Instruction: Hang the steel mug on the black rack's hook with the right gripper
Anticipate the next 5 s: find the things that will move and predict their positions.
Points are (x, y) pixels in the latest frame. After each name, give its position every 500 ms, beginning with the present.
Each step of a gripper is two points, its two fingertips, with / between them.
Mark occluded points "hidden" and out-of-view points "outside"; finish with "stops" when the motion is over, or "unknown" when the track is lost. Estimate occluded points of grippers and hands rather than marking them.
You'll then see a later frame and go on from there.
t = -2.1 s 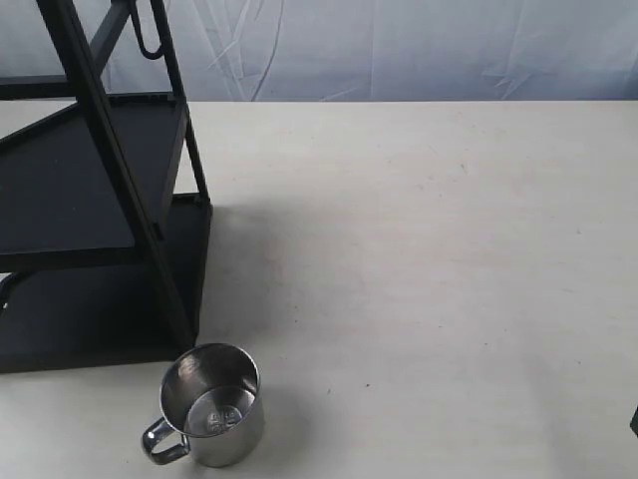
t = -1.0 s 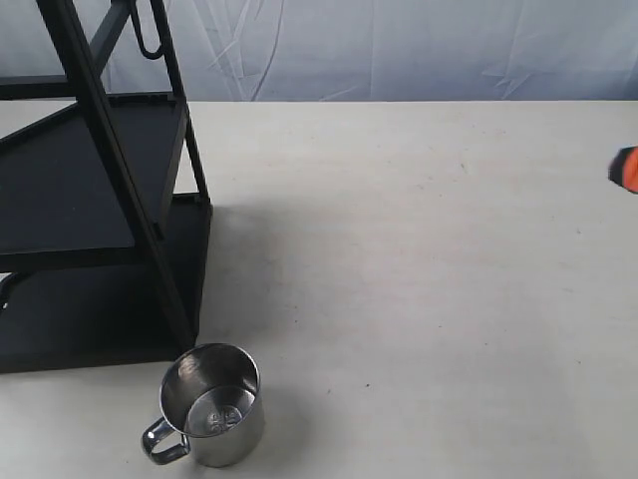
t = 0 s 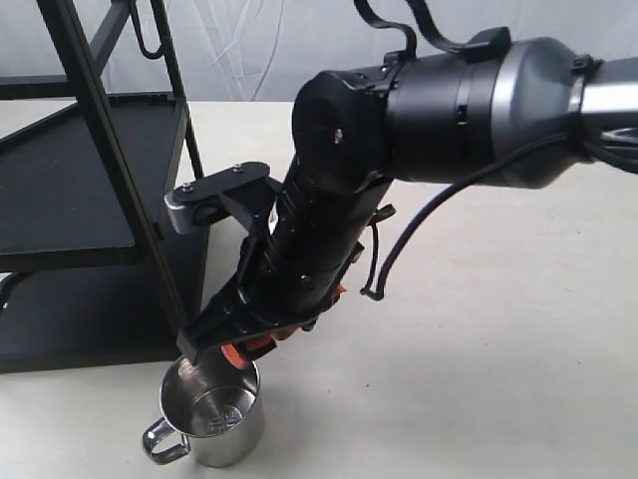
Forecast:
steel mug: (209, 406) (209, 406) (245, 351) (289, 281) (323, 211) (306, 135) (259, 58) (244, 28) (226, 34) (222, 45) (225, 57)
robot's right gripper: (229, 360)/(276, 328) (231, 385)/(276, 355) (259, 384)/(262, 382) (317, 336)/(320, 334) (355, 177)/(359, 176) (342, 127)/(345, 128) (311, 80)/(314, 82) (288, 43)/(291, 45) (261, 39)/(265, 40) (267, 66)/(270, 67) (266, 79)/(270, 80)

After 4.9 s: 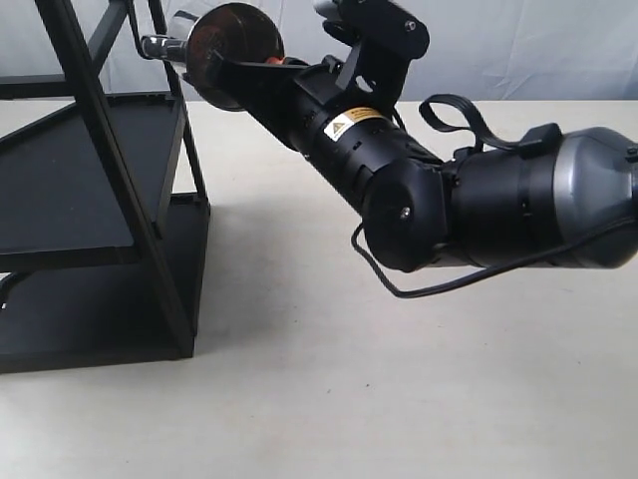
steel mug: (224, 55) (226, 64) (225, 67) (225, 70) (224, 72) (223, 73) (213, 87) (201, 103) (186, 113) stops
robot's right gripper: (266, 73)/(269, 74) (266, 88)/(269, 89) (263, 97)/(267, 98) (263, 102)/(266, 103) (260, 107)/(263, 108) (258, 110)/(261, 112) (237, 132)/(261, 141) (230, 147)/(263, 158) (217, 141)/(263, 155) (249, 177)/(249, 177) (385, 198)/(385, 198)

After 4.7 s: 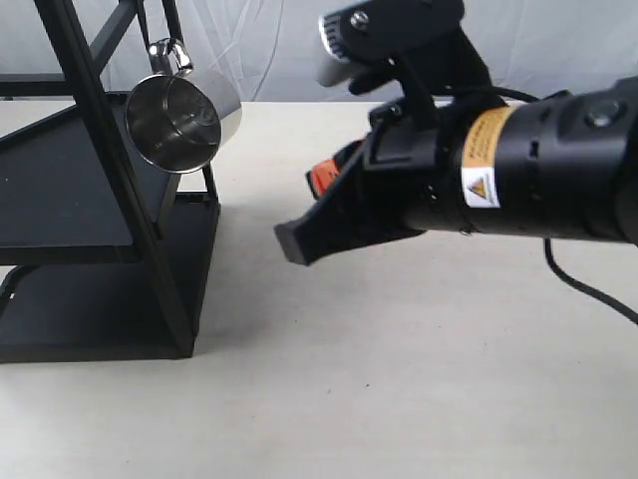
robot's right gripper: (319, 179)/(320, 179) (385, 197)/(386, 197) (425, 152)/(425, 152) outside outside outside outside outside outside stops

